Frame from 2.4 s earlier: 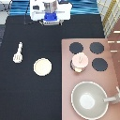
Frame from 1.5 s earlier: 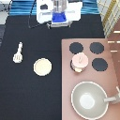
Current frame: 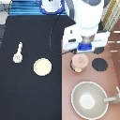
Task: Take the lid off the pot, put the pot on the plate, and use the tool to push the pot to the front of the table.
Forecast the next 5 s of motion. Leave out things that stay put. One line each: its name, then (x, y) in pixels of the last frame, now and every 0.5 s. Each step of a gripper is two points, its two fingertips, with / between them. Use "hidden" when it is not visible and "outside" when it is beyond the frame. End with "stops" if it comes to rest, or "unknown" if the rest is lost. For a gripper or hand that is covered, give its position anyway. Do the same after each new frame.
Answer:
pink pot lid: (80, 60) (80, 60) (80, 60) (80, 60) (80, 60) (81, 59) (82, 51) (81, 43) (78, 39) (76, 39) (76, 42)
gripper: (75, 51)/(90, 50) (74, 57)/(89, 56) (73, 61)/(86, 60) (73, 61)/(86, 60) (75, 61)/(83, 61) (79, 61)/(81, 60) (82, 53)/(83, 53) (81, 43)/(82, 42) (77, 39)/(79, 39) (75, 40)/(76, 40) (76, 41)/(77, 41)

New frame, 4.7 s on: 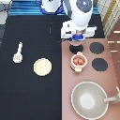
pink pot lid: (76, 39) (76, 43) (76, 45) (76, 45) (76, 45) (76, 45) (76, 45) hidden (76, 45) stops
gripper: (75, 40)/(77, 39) (76, 44)/(77, 43) (76, 47)/(77, 47) (76, 44)/(77, 44) (74, 45)/(83, 44) (73, 46)/(86, 45) (71, 50)/(85, 49) (62, 57)/(76, 57) (61, 61)/(74, 61) (63, 61)/(76, 61) (64, 62)/(75, 62)

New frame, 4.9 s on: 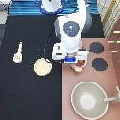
pink pot with cream handles: (79, 63) (77, 64) (77, 64) (74, 60) (63, 58) (49, 60) (44, 61) (43, 63) (43, 65) stops
brown egg-shaped toy food: (77, 62) (76, 63) (76, 64) (72, 60) (62, 59) (48, 60) (42, 61) (41, 63) (41, 65) (41, 65) (40, 65)
brown egg-shaped toy food: (81, 61) (80, 63) (81, 63) (76, 61) (66, 59) (52, 60) (46, 61) (45, 64) (45, 65) stops
gripper: (64, 61)/(75, 61) (68, 62)/(72, 62) (69, 63)/(72, 63) (65, 58)/(68, 59) (55, 56)/(57, 56) (39, 57)/(42, 57) (33, 59)/(35, 59) (36, 62)/(38, 62) (35, 64)/(37, 64) (35, 65)/(36, 65) (27, 60)/(38, 61)

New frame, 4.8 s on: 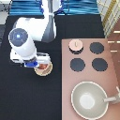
cream slotted spatula: hidden (19, 54) (19, 54) (19, 54) (19, 54) (19, 54) (19, 54) (18, 54) (19, 54) (22, 50) (30, 46)
gripper: (30, 63)/(38, 64) (20, 56)/(34, 57) (7, 52)/(22, 53) outside/(14, 50) (6, 47)/(19, 47) (13, 45)/(24, 46) (13, 45)/(24, 45) (16, 46)/(21, 46) (19, 47)/(22, 46) (22, 42)/(25, 42) (29, 38)/(32, 38)

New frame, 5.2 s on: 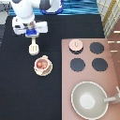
pink pot with cream handles: (42, 65) (42, 65) (42, 66) (41, 72) (40, 78) (40, 85) (40, 92) (40, 95) (40, 99) (38, 102) (38, 105)
cream round plate: (43, 67) (43, 67) (43, 68) (43, 74) (42, 80) (41, 87) (41, 93) (42, 97) (41, 100) (40, 104) (40, 106)
cream slotted spatula: (34, 45) (39, 44) (43, 45) (43, 53) (43, 60) (41, 66) (40, 72) (45, 75) (48, 78) (43, 81) (36, 83)
brown egg-shaped toy food: (39, 65) (39, 65) (39, 66) (39, 72) (38, 77) (37, 85) (36, 92) (37, 95) (36, 99) (35, 104) (35, 107)
brown egg-shaped toy food: (44, 66) (44, 66) (44, 67) (43, 72) (43, 77) (42, 84) (42, 90) (42, 93) (42, 96) (39, 99) (39, 102)
gripper: (33, 36)/(35, 36) (39, 33)/(42, 32) (42, 37)/(44, 37) (43, 45)/(45, 45) (41, 50)/(44, 50) (39, 55)/(42, 55) (37, 62)/(40, 61) (41, 66)/(43, 66) (48, 67)/(50, 67) (42, 69)/(44, 69) (34, 69)/(37, 69)

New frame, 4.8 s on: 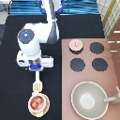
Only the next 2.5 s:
pink pot with cream handles: (37, 104) (38, 107) (39, 110) (40, 113) stops
cream round plate: (39, 105) (40, 108) (41, 111) (43, 113) stops
cream slotted spatula: (37, 81) (34, 86) (35, 84) (36, 82) (40, 79) (43, 77)
brown egg-shaped toy food: (34, 105) (35, 109) (36, 111) (37, 113) stops
brown egg-shaped toy food: (39, 100) (39, 104) (41, 107) (42, 109) stops
gripper: (37, 69)/(40, 69) (34, 73)/(37, 73) (37, 77)/(40, 77) (35, 70)/(38, 70) (38, 66)/(41, 66) (43, 63)/(46, 63)

